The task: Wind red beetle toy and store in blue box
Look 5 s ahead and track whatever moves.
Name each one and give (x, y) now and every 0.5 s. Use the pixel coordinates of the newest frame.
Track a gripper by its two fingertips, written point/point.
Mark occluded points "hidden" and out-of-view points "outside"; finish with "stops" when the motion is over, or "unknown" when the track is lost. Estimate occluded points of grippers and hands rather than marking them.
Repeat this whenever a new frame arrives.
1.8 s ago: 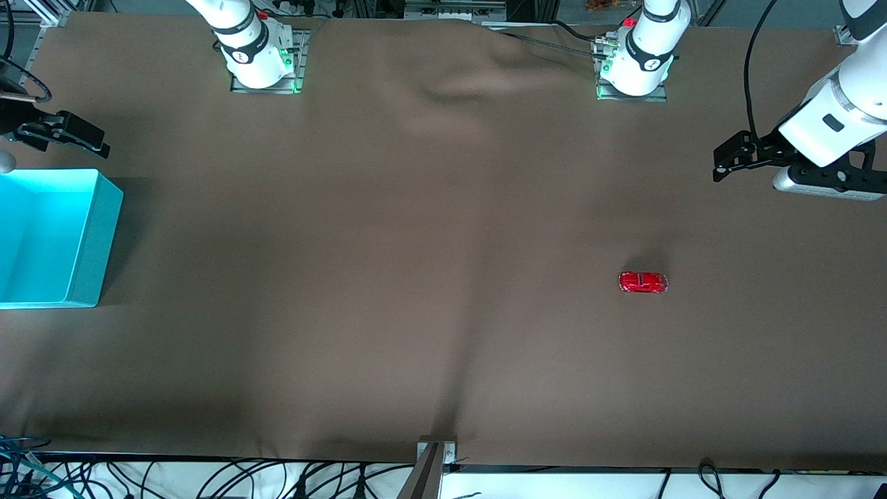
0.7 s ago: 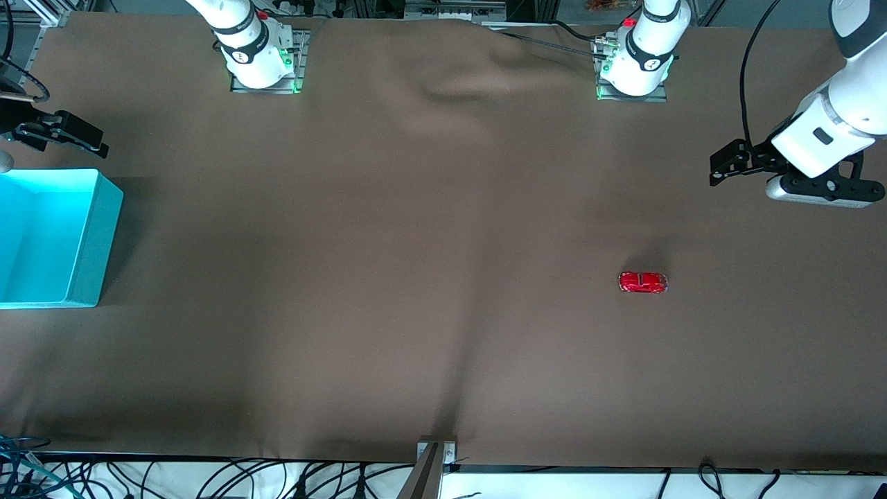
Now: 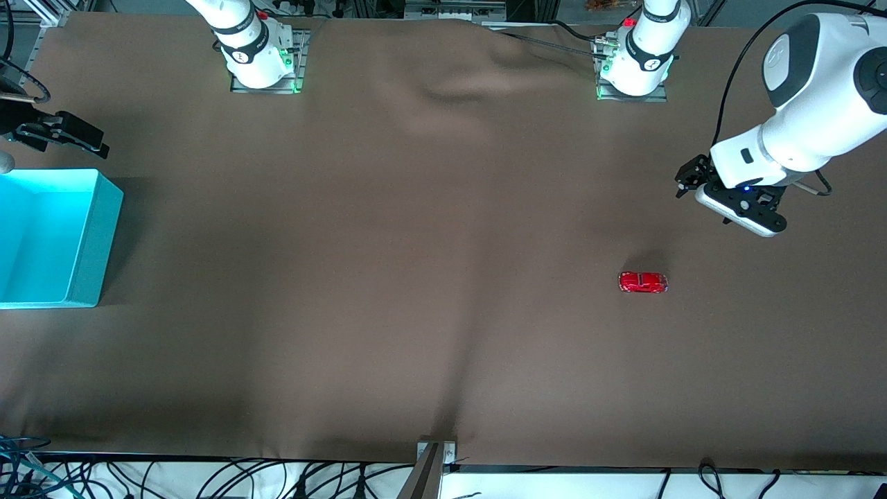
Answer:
red beetle toy car: (643, 283) (643, 283) (643, 283) (643, 283) (643, 283) (642, 280) (642, 279) (651, 279) (674, 281) (685, 281) (689, 281)
right gripper: (704, 202)/(748, 230) (682, 224)/(713, 255) (661, 245)/(679, 278) (646, 263)/(654, 293) (640, 270)/(643, 295) (642, 269)/(643, 291) (643, 269)/(643, 290) (653, 270)/(653, 291) (677, 270)/(677, 292) (689, 270)/(689, 292) (692, 270)/(692, 292)

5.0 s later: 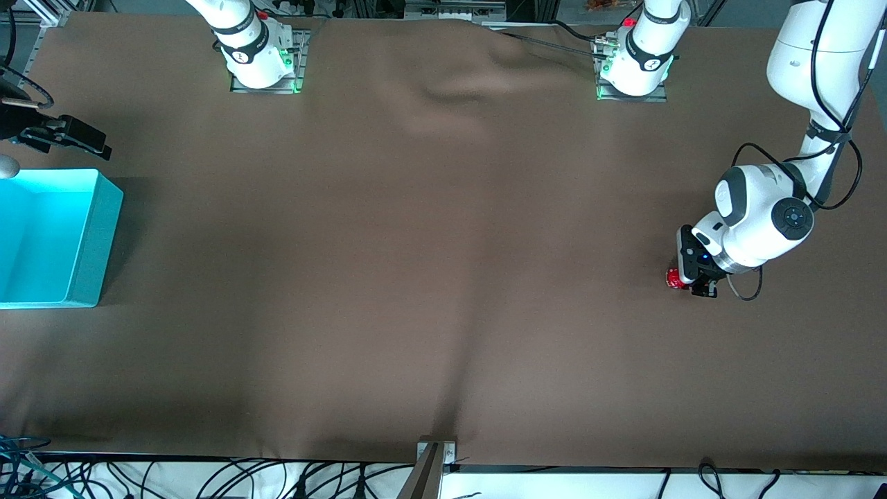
red beetle toy car: (689, 281) (692, 281) (643, 275) (598, 270) (570, 268) stops
right gripper: (692, 270)/(692, 292) (694, 270)/(694, 292) (697, 266)/(697, 296) (699, 263)/(700, 298) (701, 263)/(703, 298) (704, 263)/(706, 300) (681, 254)/(685, 292) (629, 240)/(631, 277) (589, 241)/(590, 276) (568, 250)/(570, 280) (570, 254)/(570, 276)

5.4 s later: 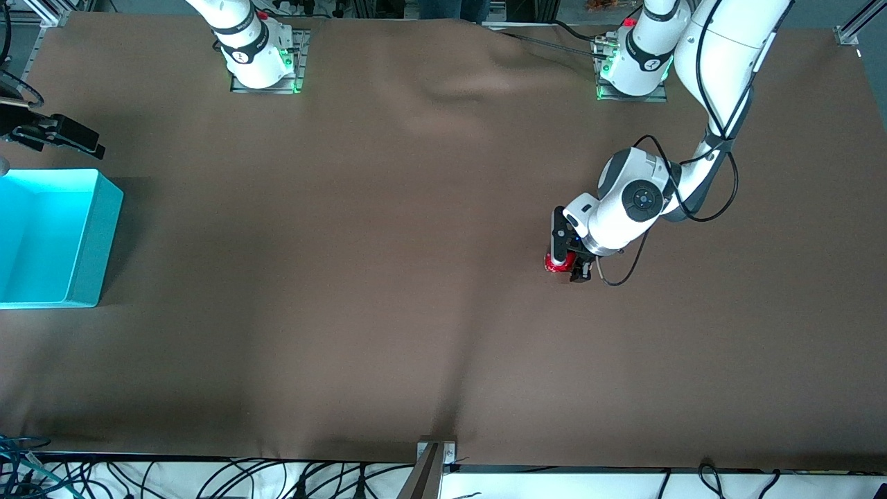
red beetle toy car: (567, 265) (591, 268) (626, 272) (649, 274) (657, 274) (653, 274) (588, 269) (434, 258) (257, 251) (149, 251) (137, 252)
right gripper: (570, 254)/(570, 276) (594, 256)/(594, 279) (629, 261)/(629, 283) (653, 263)/(653, 286) (661, 263)/(661, 286) (664, 262)/(664, 287) (664, 259)/(664, 291) (665, 258)/(665, 292) (666, 258)/(666, 292) (669, 259)/(669, 294) (681, 262)/(683, 301)

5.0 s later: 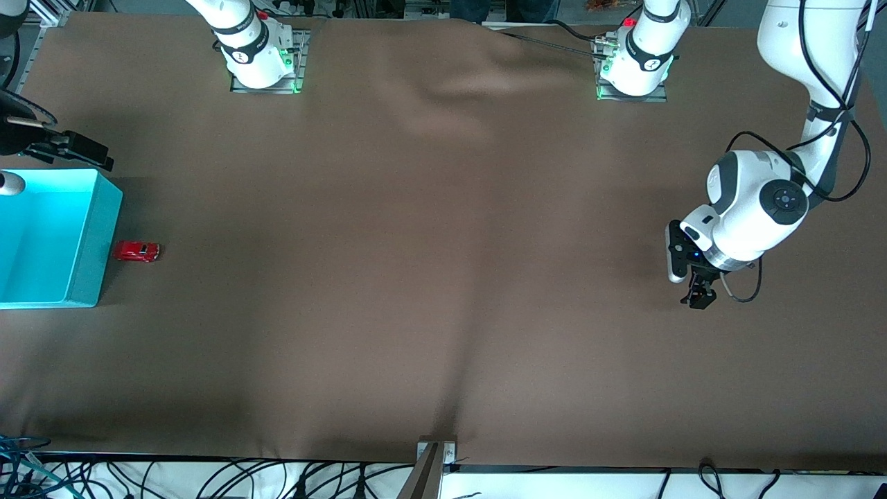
red beetle toy car: (137, 252) (137, 252) (137, 252) (137, 252) (137, 252) (137, 252) (141, 256) (116, 251) (78, 238) (44, 226) (54, 227)
left gripper: outside (61, 222)/(6, 238) (94, 230)/(53, 268) (116, 226)/(97, 266) (133, 231)/(119, 268) (139, 238)/(130, 263) (141, 245)/(135, 268) (114, 240)/(109, 263) (75, 227)/(69, 250) (40, 215)/(35, 237) (51, 216)/(45, 237)
right gripper: (681, 262)/(683, 301) (693, 247)/(707, 287) (679, 218)/(711, 254) (733, 193)/(780, 222) (797, 158)/(859, 171) (812, 158)/(873, 166) (813, 166)/(874, 175) outside outside outside outside

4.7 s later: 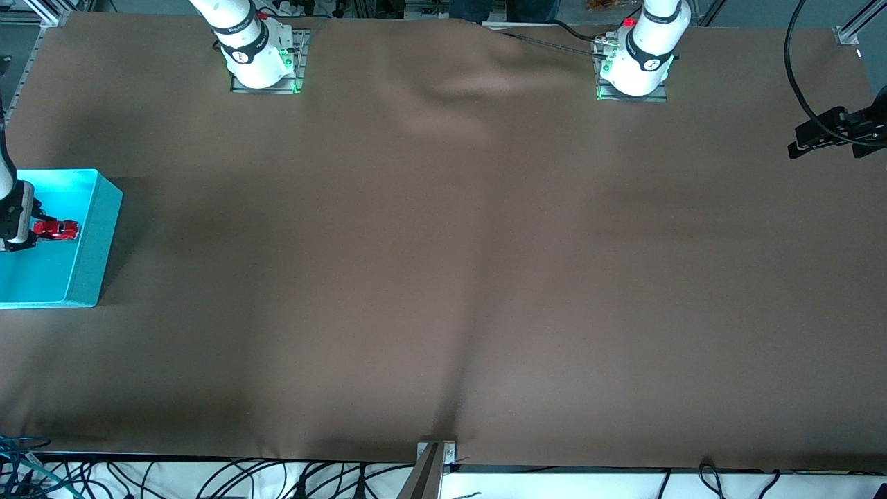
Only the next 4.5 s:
left gripper: (53, 219)/(47, 240) (50, 213)/(44, 235) (57, 215)/(47, 239) (54, 210)/(45, 245) (36, 205)/(23, 248) (31, 189)/(4, 231) (28, 177)/(3, 205) outside outside outside

